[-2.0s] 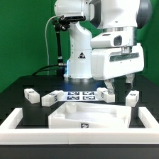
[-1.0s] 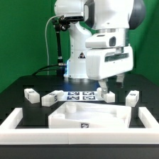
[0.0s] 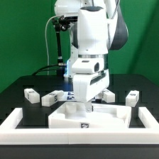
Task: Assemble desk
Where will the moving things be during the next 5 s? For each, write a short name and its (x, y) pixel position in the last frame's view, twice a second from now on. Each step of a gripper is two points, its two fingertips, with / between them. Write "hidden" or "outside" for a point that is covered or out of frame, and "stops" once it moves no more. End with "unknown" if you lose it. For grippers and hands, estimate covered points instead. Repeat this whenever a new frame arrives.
white square desk top: (92, 116) (91, 117) (91, 117) (91, 117) (98, 119) (102, 120) (106, 121) stops
robot gripper: (90, 112)/(99, 103) (92, 110)/(97, 105) (93, 110)/(96, 105) (93, 110)/(95, 105) (96, 111)/(96, 106) (99, 111)/(99, 107) (105, 112)/(104, 107) (105, 114)/(104, 106) (107, 112)/(110, 104) (108, 108)/(118, 101) (110, 104)/(125, 98)

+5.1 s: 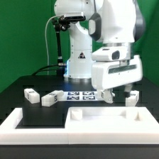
white desk leg with tags: (132, 98) (132, 98) (132, 98) (132, 98) (132, 98) (132, 98) (132, 98) (132, 98) (132, 93) (130, 84) (132, 79)
robot gripper: (111, 103)/(127, 97) (113, 100)/(134, 97) (115, 97)/(141, 96) (116, 96)/(144, 96) (116, 97)/(140, 97) (117, 99)/(140, 99) (121, 102)/(144, 102) (124, 103)/(140, 103) (125, 97)/(136, 97) (124, 87)/(135, 88) (126, 83)/(137, 82)

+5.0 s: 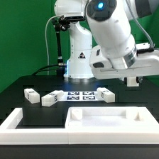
white desk leg with tags: (132, 79) (125, 73) (125, 69) (128, 73) (132, 78) (135, 82) (137, 84) (140, 93) (142, 101) (142, 105) (142, 105)
robot gripper: (126, 83)/(137, 82) (118, 67)/(130, 65) (118, 55)/(132, 52) (121, 58)/(136, 55) (125, 60)/(140, 57) (128, 62)/(143, 58) (130, 64)/(145, 61) (133, 73)/(148, 70) (136, 81)/(151, 77) (136, 86)/(151, 82) (134, 87)/(154, 82)

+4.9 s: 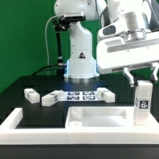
robot gripper: (136, 86)/(152, 83) (129, 88)/(158, 80) (127, 87)/(158, 80) (121, 85)/(153, 80) (122, 88)/(154, 84) (127, 94)/(157, 90) (132, 93)/(148, 92) (135, 90)/(146, 94) (133, 90)/(148, 94) (128, 91)/(152, 93) (124, 93)/(158, 91)

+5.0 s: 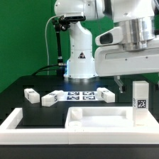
white desk leg with tags: (141, 105) (141, 105) (140, 106) (140, 106) (141, 106) (141, 106) (141, 106) (139, 106) (140, 106) (143, 107) (144, 107)
robot gripper: (124, 93)/(158, 91) (132, 93)/(150, 92) (132, 91)/(146, 94) (135, 90)/(145, 95) (129, 91)/(150, 95) (126, 93)/(154, 93) (131, 95)/(157, 92) (130, 94)/(147, 95) (134, 92)/(145, 97) (144, 92)/(146, 98) (147, 92)/(146, 99)

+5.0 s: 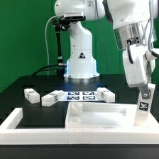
white desk leg with tags: (144, 107) (140, 107) (140, 107) (138, 106) (137, 106) (140, 107) (143, 107) (141, 107) stops
robot gripper: (147, 92)/(146, 99) (139, 90)/(153, 101) (132, 90)/(154, 97) (122, 91)/(147, 93) (129, 91)/(144, 94) (133, 90)/(144, 95) (142, 90)/(144, 96) (144, 88)/(143, 95) (142, 76)/(144, 82) (142, 73)/(147, 77) (138, 73)/(153, 75)

